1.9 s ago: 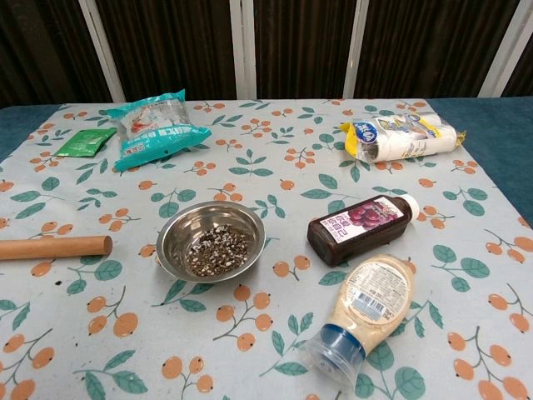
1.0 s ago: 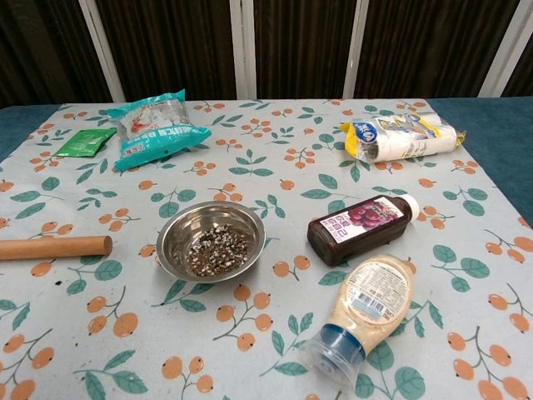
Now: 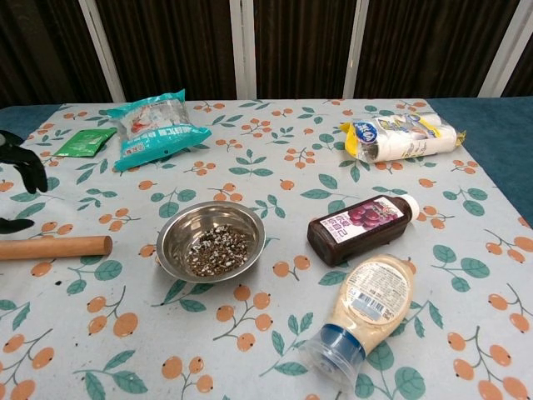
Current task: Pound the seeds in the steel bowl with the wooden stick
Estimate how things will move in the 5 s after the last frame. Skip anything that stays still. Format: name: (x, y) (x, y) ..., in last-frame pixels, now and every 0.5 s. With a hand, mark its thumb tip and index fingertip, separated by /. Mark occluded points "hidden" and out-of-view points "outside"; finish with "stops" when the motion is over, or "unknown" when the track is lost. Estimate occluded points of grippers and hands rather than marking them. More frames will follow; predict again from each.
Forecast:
wooden stick: (52, 248) (52, 248) (52, 248) (50, 246) (51, 247) (54, 231) (62, 176) (99, 106) (171, 88) (213, 95) (235, 119)
robot hand: (32, 223)/(43, 189) (73, 243)/(81, 216) (89, 254)/(96, 231) (84, 251)/(91, 233) (86, 246)/(91, 229) (93, 226)/(98, 208) (107, 160)/(111, 138) (144, 66)/(145, 42) (201, 32)/(196, 12) (225, 33)/(222, 13) (238, 53)/(236, 30)

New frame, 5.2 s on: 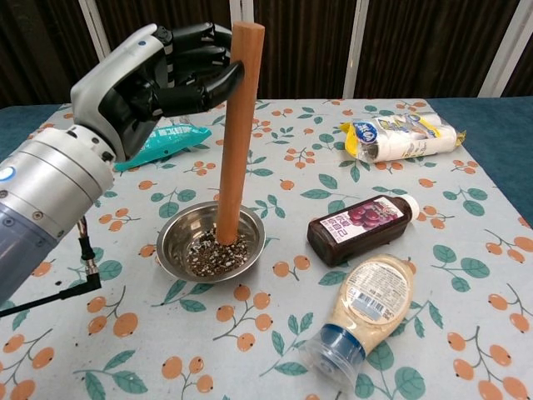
wooden stick: (238, 132) (231, 157) (224, 165) (224, 158) (230, 146) (233, 154) (227, 165) (238, 142) (228, 164) (217, 156) (217, 125)
steel bowl with seeds: (211, 242) (211, 242) (210, 242) (209, 242) (209, 242) (209, 242) (209, 242) (209, 242) (206, 242) (196, 240) (196, 240)
robot hand: (240, 66)/(238, 42) (232, 97)/(232, 73) (230, 109)/(231, 85) (232, 104)/(234, 78) (236, 90)/(238, 61) (240, 102)/(242, 72) (233, 115)/(236, 85) (242, 89)/(243, 58) (236, 117)/(239, 87) (228, 112)/(234, 82) (228, 77)/(233, 46)

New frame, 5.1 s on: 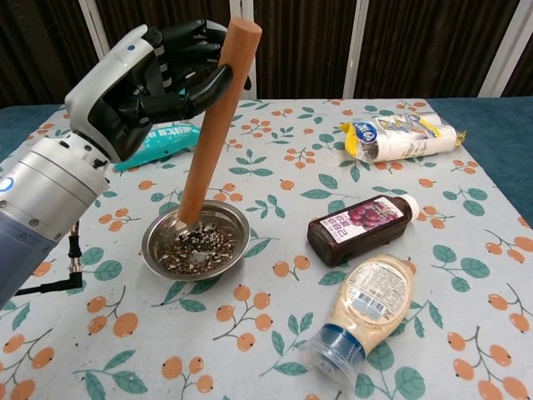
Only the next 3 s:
wooden stick: (217, 119) (191, 92) (91, 79) (35, 120) (35, 187) (50, 207) (58, 224)
robot hand: (228, 70)/(233, 39) (208, 44)/(212, 15) (114, 52)/(120, 23) (58, 111)/(68, 86) (58, 188)/(68, 170) (83, 206)/(91, 186) (74, 193)/(89, 138)

